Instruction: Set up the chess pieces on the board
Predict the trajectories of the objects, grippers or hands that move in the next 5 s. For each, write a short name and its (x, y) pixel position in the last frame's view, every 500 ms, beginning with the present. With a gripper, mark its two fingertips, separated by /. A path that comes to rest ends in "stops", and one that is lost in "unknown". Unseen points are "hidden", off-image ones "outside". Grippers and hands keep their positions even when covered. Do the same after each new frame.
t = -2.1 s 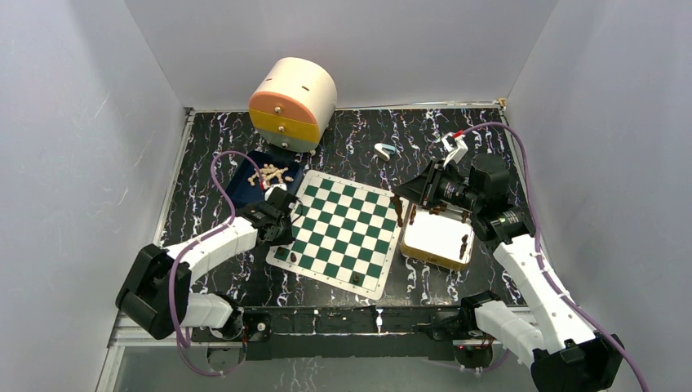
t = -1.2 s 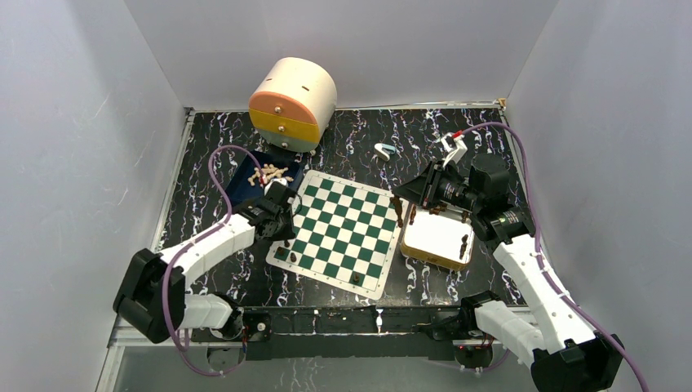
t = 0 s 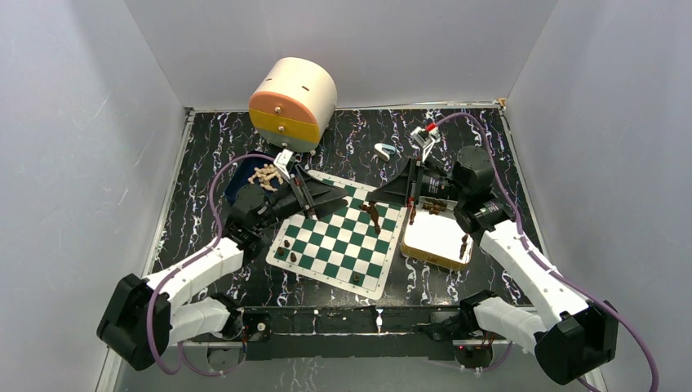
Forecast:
dark brown chess piece: (365, 208) (362, 206) (362, 206) (359, 212) (336, 221) hidden hidden hidden hidden hidden hidden
robot's left gripper: (347, 201)/(348, 191) (358, 206)/(357, 198) (358, 202)/(358, 199) (357, 206)/(357, 204) (333, 209)/(336, 209) (315, 237)/(319, 238) (306, 249)/(310, 249) (303, 252)/(307, 252) stops

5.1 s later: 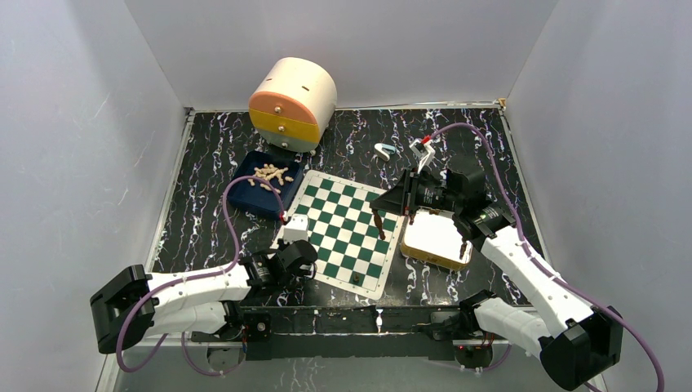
tall dark brown chess piece: (381, 230) (380, 230) (376, 225) (370, 214) (370, 204) (372, 200) (373, 198) (363, 202) (355, 206) hidden hidden
dark brown chess piece: (376, 217) (376, 216) (375, 211) (373, 199) (375, 190) (378, 187) (381, 185) (388, 192) (398, 204) (407, 215) (412, 219)
robot's left gripper: (302, 255)/(308, 255) (303, 249)/(314, 251) (323, 233)/(339, 236) (358, 225)/(373, 233) (364, 219)/(378, 225) (374, 213)/(382, 216) (371, 204)/(373, 205) (362, 207)/(364, 207) (336, 222)/(339, 223) (328, 255)/(332, 256) (322, 259)/(326, 261)
robot's right gripper: (370, 203)/(372, 202) (371, 203)/(372, 202) (371, 195)/(373, 195) (375, 182)/(376, 183) (380, 173)/(380, 175) (386, 168)/(385, 170) (388, 167)/(388, 169) (391, 175)/(392, 176) (401, 196)/(404, 197) (404, 206)/(408, 206) (409, 206)/(412, 206)

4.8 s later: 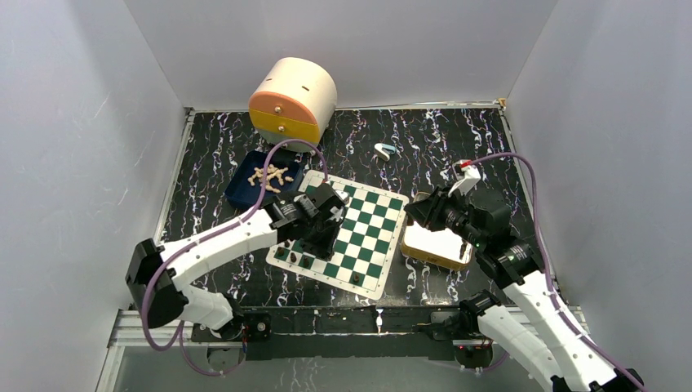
robot's left gripper: (325, 256)/(329, 257) (322, 265)/(326, 267) (328, 266)/(332, 267) (333, 271)/(336, 272) (333, 272)/(337, 274) (333, 272)/(340, 275) (336, 265)/(344, 269) (335, 265)/(344, 270) (336, 270)/(339, 271) (332, 269)/(335, 271) (330, 268)/(333, 270)

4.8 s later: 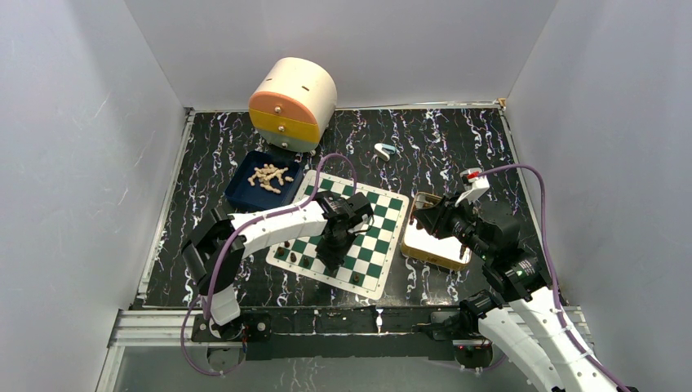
dark brown chess piece: (419, 223) (419, 223) (418, 224) (414, 222) (399, 210) (387, 203) (387, 205) (381, 212) (373, 222) (370, 232) (366, 237)
robot's left gripper: (330, 268)/(333, 270) (332, 266)/(335, 268) (328, 267)/(333, 269) (327, 255)/(338, 260) (358, 224)/(373, 229) (372, 219)/(388, 226) (386, 213)/(393, 216) (380, 223)/(383, 225) (366, 239)/(369, 242) (366, 242)/(369, 245) (363, 247)/(365, 251)
robot's right gripper: (415, 211)/(418, 210) (414, 211)/(418, 210) (414, 211)/(418, 210) (409, 212)/(413, 212) (392, 200)/(394, 201) (389, 187)/(390, 188) (388, 191)/(389, 191) (390, 204)/(395, 203) (383, 210)/(388, 207) (374, 219)/(378, 218) (366, 227)/(371, 226)

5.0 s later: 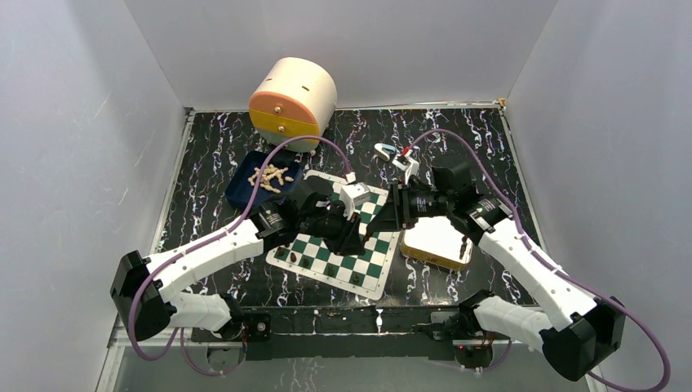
robot's left gripper: (362, 248)/(365, 251) (361, 246)/(364, 250) (355, 237)/(364, 247) (314, 210)/(339, 217) (259, 201)/(285, 191) (219, 216)/(250, 203) (212, 215)/(244, 201) stops
robot's right gripper: (366, 228)/(370, 226) (364, 232)/(370, 231) (367, 232)/(369, 231) (374, 217)/(377, 216) (352, 230)/(355, 228) (318, 248)/(321, 244) (314, 254)/(317, 251) (312, 259)/(315, 256) stops

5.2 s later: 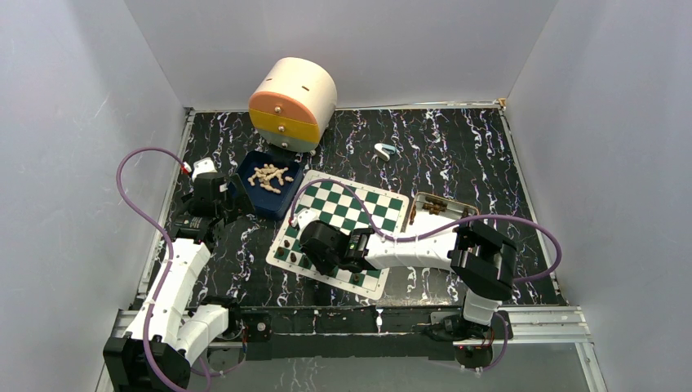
robot's left gripper: (212, 215)/(244, 202) (214, 215)/(246, 202) (249, 209)/(277, 203) (277, 211)/(300, 213) (271, 210)/(296, 212) stops
robot's right gripper: (315, 263)/(320, 259) (313, 266)/(324, 256) (320, 244)/(331, 235) (390, 202)/(400, 200) (434, 205)/(442, 205) (421, 215)/(427, 216) (415, 214)/(421, 215) (413, 212)/(419, 213) (413, 219)/(418, 219) (416, 219)/(419, 220) (422, 219)/(425, 219)

